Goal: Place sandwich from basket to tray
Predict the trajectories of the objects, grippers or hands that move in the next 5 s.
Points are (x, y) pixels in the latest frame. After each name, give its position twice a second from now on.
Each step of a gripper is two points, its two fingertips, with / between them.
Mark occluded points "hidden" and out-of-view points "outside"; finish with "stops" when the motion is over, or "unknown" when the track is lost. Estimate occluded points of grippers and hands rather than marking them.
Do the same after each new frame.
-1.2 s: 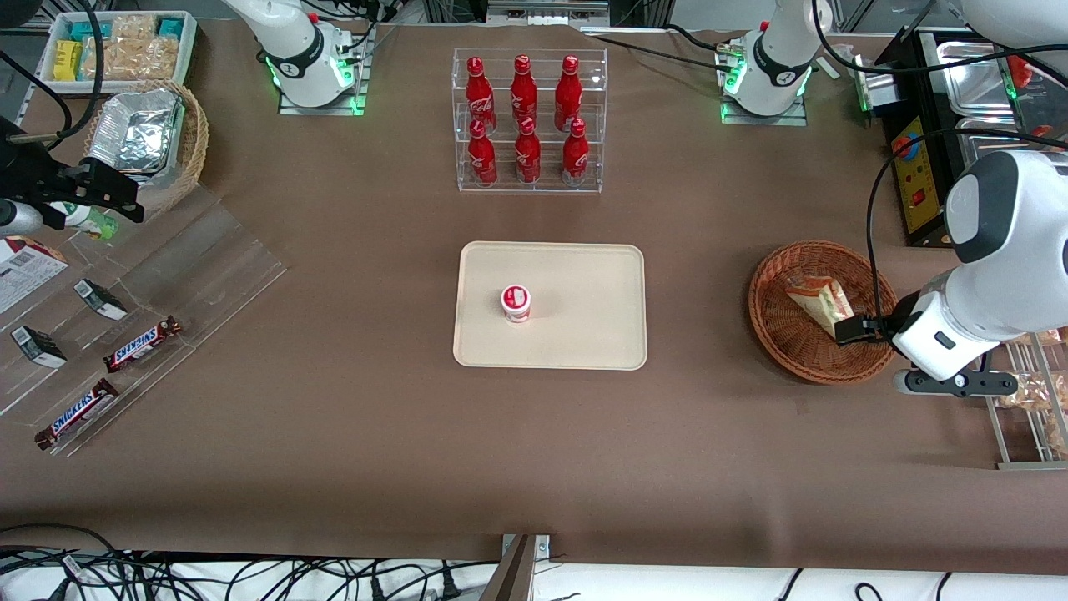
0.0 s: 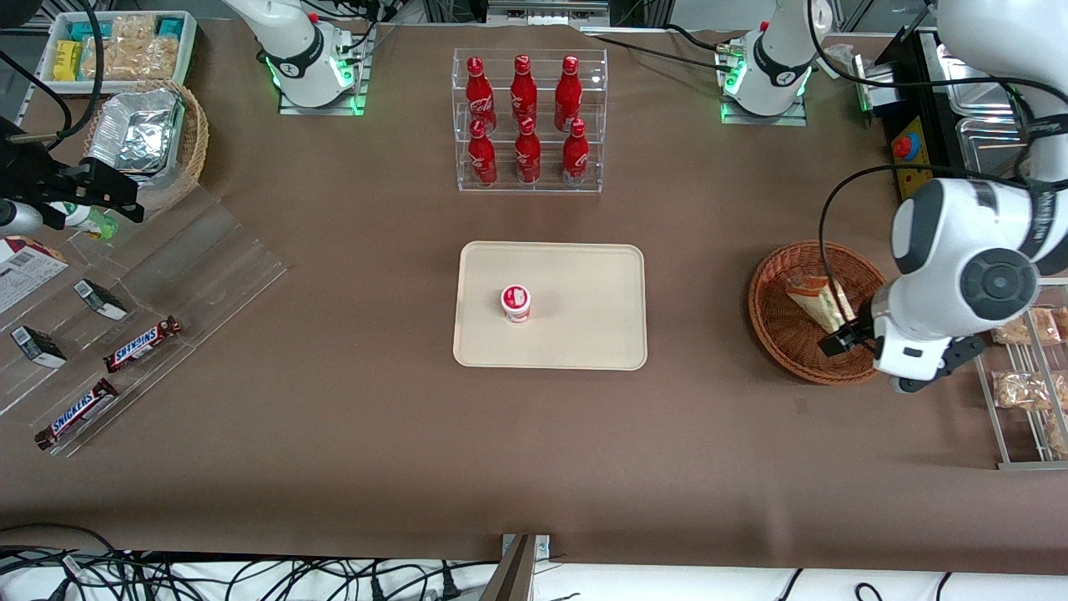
wrapped triangular sandwich: (821, 305) (821, 305) (821, 305) (821, 307) (820, 310) (819, 312) (780, 310) (683, 296) (624, 292) (599, 288) (588, 290)
gripper: (828, 342)/(873, 315) (814, 322)/(853, 294) (817, 321)/(850, 289) (814, 316)/(846, 284) (814, 309)/(837, 286) (818, 310)/(832, 296) (786, 308)/(806, 297) (671, 280)/(693, 273) (608, 277)/(630, 274) (586, 271)/(606, 270) (576, 277)/(595, 276)

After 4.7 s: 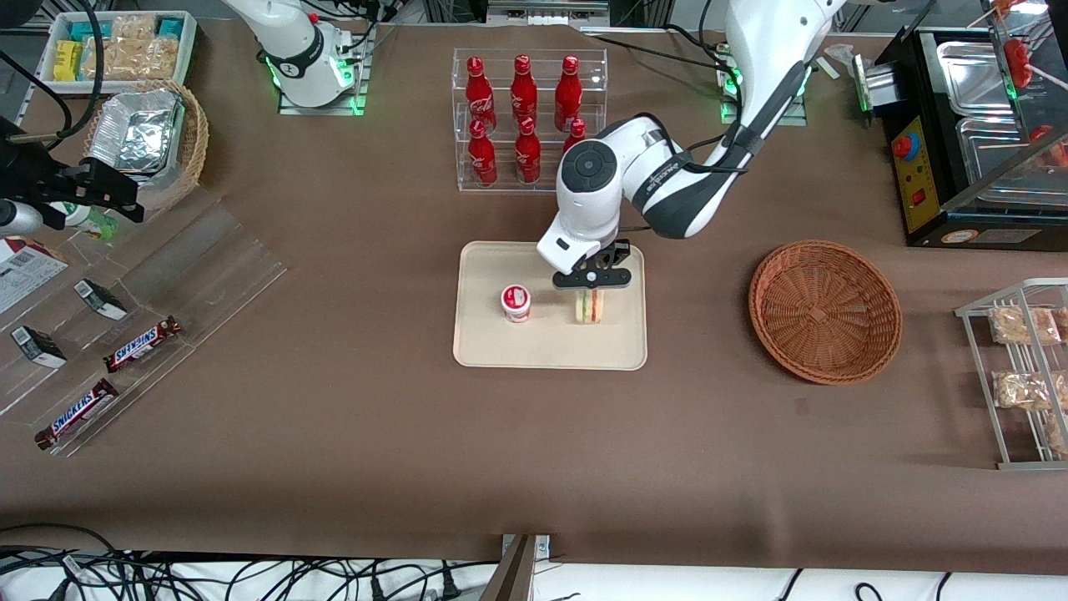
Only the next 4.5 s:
gripper: (579, 271)/(599, 270) (578, 281)/(598, 280) (578, 284)/(598, 283) (569, 284)/(607, 282) (567, 288)/(613, 284) (588, 286)/(638, 276) (650, 307)/(704, 290) (698, 321)/(752, 303) (778, 338)/(834, 328) (841, 330)/(898, 335)

